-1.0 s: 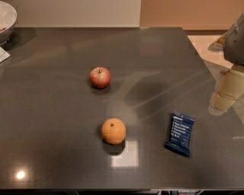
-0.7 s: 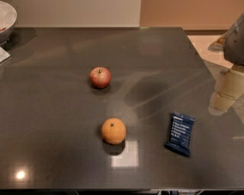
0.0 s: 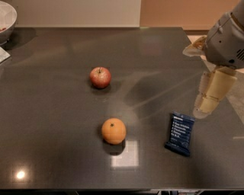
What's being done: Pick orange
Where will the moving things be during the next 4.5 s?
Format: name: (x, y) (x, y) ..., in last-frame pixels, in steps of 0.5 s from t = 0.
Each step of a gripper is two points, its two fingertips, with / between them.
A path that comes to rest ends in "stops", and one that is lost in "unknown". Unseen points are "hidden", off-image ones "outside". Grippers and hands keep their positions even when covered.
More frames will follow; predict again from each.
orange: (114, 131) (114, 131) (114, 131) (114, 131) (114, 131) (114, 131) (114, 131) (116, 128) (121, 118) (125, 109)
robot gripper: (183, 53)/(199, 117) (159, 65)/(179, 129) (138, 79)/(159, 145) (122, 90)/(143, 154) (111, 97)/(132, 159) (106, 107)/(124, 159) (105, 122)/(116, 152) (108, 119)/(117, 143) (112, 110)/(121, 133) (115, 99)/(126, 122)

